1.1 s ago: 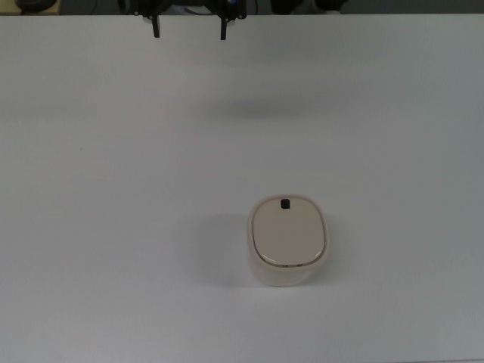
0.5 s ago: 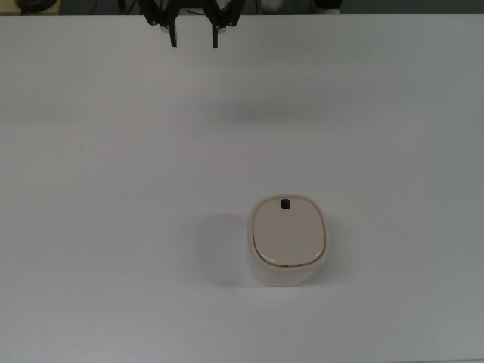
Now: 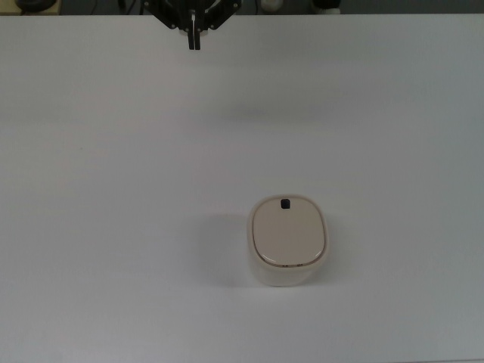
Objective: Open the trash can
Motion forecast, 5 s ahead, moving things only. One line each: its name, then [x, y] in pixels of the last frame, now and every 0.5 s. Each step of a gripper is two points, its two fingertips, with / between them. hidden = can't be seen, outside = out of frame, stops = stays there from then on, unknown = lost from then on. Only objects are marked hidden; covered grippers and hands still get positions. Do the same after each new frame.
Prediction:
beige trash can lid: [289, 231] [289, 231] [289, 231] [289, 231] [289, 231] [289, 231] [291, 234] [296, 247] stops
gripper: [193, 46]/[198, 47] [205, 87]/[206, 87] [243, 148]/[244, 148] [266, 189]/[267, 189] [280, 199]/[281, 199] [286, 210]/[287, 209] [288, 208]/[289, 208] [288, 165]/[289, 165] [253, 89]/[254, 89] [198, 48]/[198, 48] [181, 29]/[182, 29]

